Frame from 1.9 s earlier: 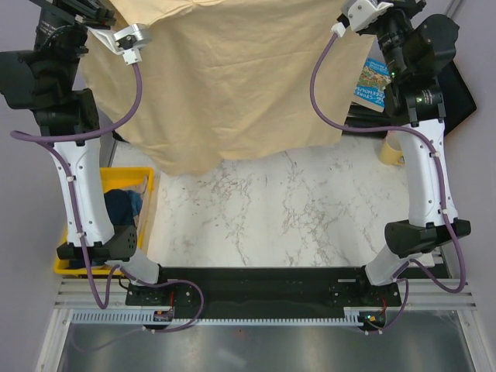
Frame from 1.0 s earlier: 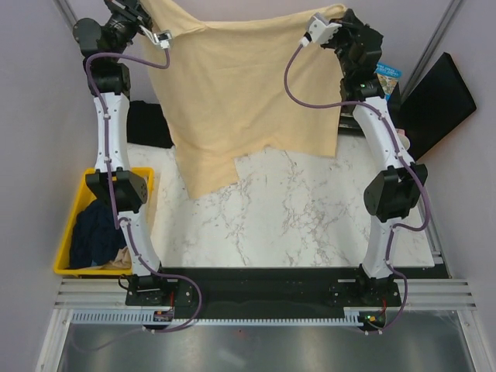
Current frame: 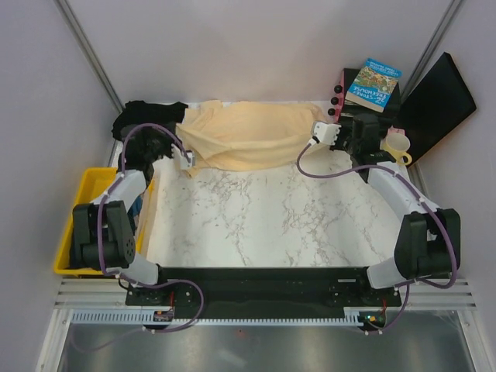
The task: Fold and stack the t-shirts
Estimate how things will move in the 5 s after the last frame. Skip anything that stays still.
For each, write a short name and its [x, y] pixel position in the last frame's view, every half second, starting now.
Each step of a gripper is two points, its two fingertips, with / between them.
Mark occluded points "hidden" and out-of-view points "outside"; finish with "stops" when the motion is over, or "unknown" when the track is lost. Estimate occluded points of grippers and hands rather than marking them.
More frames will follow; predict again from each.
pale yellow t-shirt: [250, 135] [253, 148] [256, 162] [256, 180] [257, 184] [257, 184] [257, 184] [256, 184] [256, 184] [248, 178] [247, 177]
robot's left gripper: [175, 123]/[175, 123] [182, 180]/[182, 180] [168, 217]/[168, 217] [152, 245]/[152, 245] [149, 199]/[149, 199] [173, 153]/[173, 153] [191, 149]/[191, 152] [189, 153]/[189, 154] [183, 139]/[183, 139] [178, 119]/[177, 122] [181, 110]/[180, 126]
robot's right gripper: [347, 129]/[347, 129] [350, 170]/[350, 170] [354, 199]/[354, 199] [355, 228]/[355, 228] [359, 242]/[355, 222] [349, 203]/[351, 179] [340, 163]/[346, 140] [333, 158]/[338, 135] [325, 152]/[329, 130] [323, 150]/[327, 128] [318, 149]/[319, 143]

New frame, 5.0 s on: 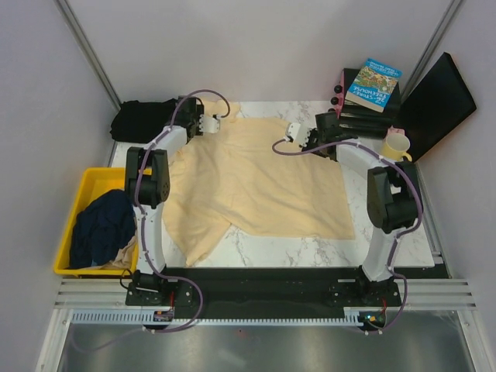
robot's left gripper: [180, 108]/[181, 124] [167, 100]/[171, 121] [171, 120]/[173, 139] [171, 120]/[173, 140] [173, 135]/[175, 156] [184, 181]/[181, 203] [196, 179]/[192, 201] [197, 190]/[192, 213] [199, 213]/[190, 235] [197, 223]/[187, 244] [199, 213]/[191, 232]
robot's right gripper: [317, 148]/[318, 145] [310, 138]/[310, 138] [314, 140]/[314, 140] [318, 138]/[327, 125] [330, 146]/[338, 127] [342, 190]/[344, 170] [331, 191]/[333, 170] [334, 198]/[334, 176] [339, 215]/[335, 193] [338, 222]/[334, 200] [335, 221]/[331, 199]

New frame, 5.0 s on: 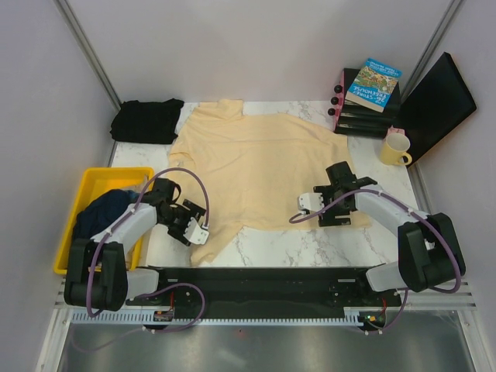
pale yellow t-shirt: [253, 174] [253, 174] [253, 174] [254, 175] [256, 153] [248, 101] [254, 40] [249, 57] [245, 75] [240, 95] [237, 86]
robot's left gripper: [199, 213]/[191, 232] [199, 212]/[191, 231] [198, 213]/[191, 227] [192, 222]/[192, 222] [191, 166]/[191, 166] [170, 43]/[170, 43] outside [152, 31]/[152, 31] [134, 23]/[134, 23] [123, 24]/[123, 24] [132, 2]/[132, 2]
robot's right gripper: [335, 221]/[331, 199] [337, 229]/[331, 206] [341, 239]/[335, 217] [341, 233]/[341, 233] [335, 194]/[335, 194] [337, 68]/[337, 68] outside [359, 23]/[359, 23] [389, 3]/[389, 3] [370, 11]/[370, 11] [347, 3]/[347, 3]

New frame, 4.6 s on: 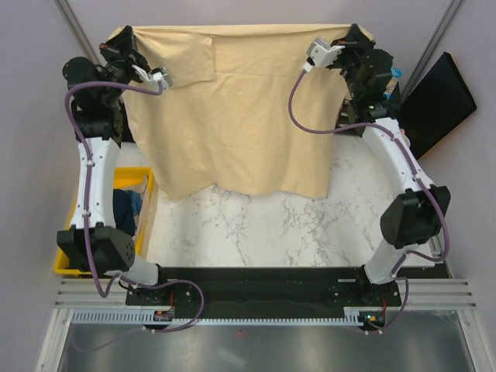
pale yellow t-shirt: [237, 106] [237, 78] [240, 85] [253, 149] [262, 166] [241, 152] [221, 140] stops
robot's left gripper: [130, 28]/[130, 28] outside [156, 85]/[156, 85] [177, 176]/[177, 176] [176, 195]/[176, 195] [167, 128]/[167, 128] [162, 140]/[162, 140] [161, 131]/[161, 131] [164, 129]/[164, 129] [169, 127]/[169, 127] [170, 127]/[170, 127]
robot's right gripper: [353, 24]/[353, 24] outside [356, 71]/[356, 71] [355, 165]/[355, 165] [352, 186]/[352, 186] [317, 76]/[317, 76] [319, 84]/[319, 84] [391, 128]/[391, 128] [300, 132]/[306, 113] [249, 145]/[251, 129] [238, 134]/[242, 119]

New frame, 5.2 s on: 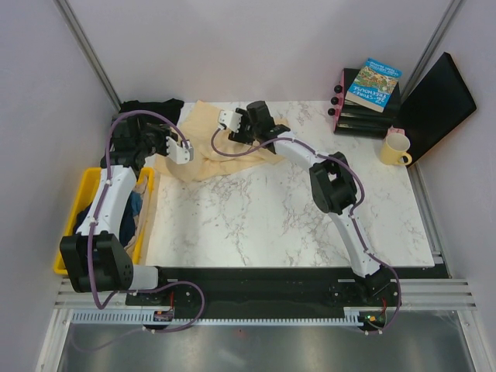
pale yellow t-shirt: [222, 144] [222, 144] [222, 144] [222, 144] [222, 143] [224, 141] [229, 131] [226, 108] [221, 111] [220, 135] [219, 139]
robot's left gripper: [170, 127]/[170, 127] [170, 127]/[170, 127] [171, 126]/[171, 126] [171, 125]/[171, 125] [171, 123]/[171, 123] [171, 122]/[171, 122] [167, 113]/[167, 113] [157, 63]/[157, 63] [153, 100]/[153, 100] [158, 101]/[158, 101] [165, 102]/[165, 102]
robot's right gripper: [240, 136]/[244, 120] [243, 147]/[246, 132] [239, 144]/[242, 128] [242, 148]/[246, 133] [245, 148]/[249, 136] [256, 133]/[256, 133] [285, 84]/[285, 84] [294, 63]/[294, 63] [325, 104]/[329, 96] [310, 122]/[316, 108] [279, 158]/[280, 144]

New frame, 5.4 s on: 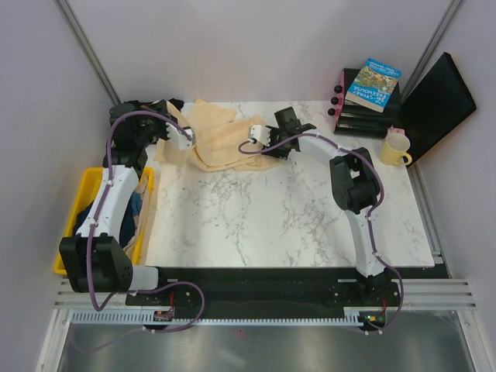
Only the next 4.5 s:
pale yellow t-shirt: [219, 139] [219, 138] [219, 137] [220, 111] [234, 71] [250, 56] [240, 72] [230, 88] [238, 108] [244, 124]
robot's left gripper: [166, 102]/[166, 102] [165, 101]/[165, 101] [164, 100]/[164, 100] [156, 65]/[156, 65] outside [135, 21]/[135, 21] outside [117, 2]/[117, 2] outside [157, 145]/[157, 145]
robot's right gripper: [276, 155]/[278, 141] [274, 148]/[275, 141] [278, 136]/[278, 136] [312, 64]/[312, 64] [358, 9]/[358, 9] outside outside [357, 18]/[357, 18] [377, 3]/[377, 3] [354, 146]/[354, 146]

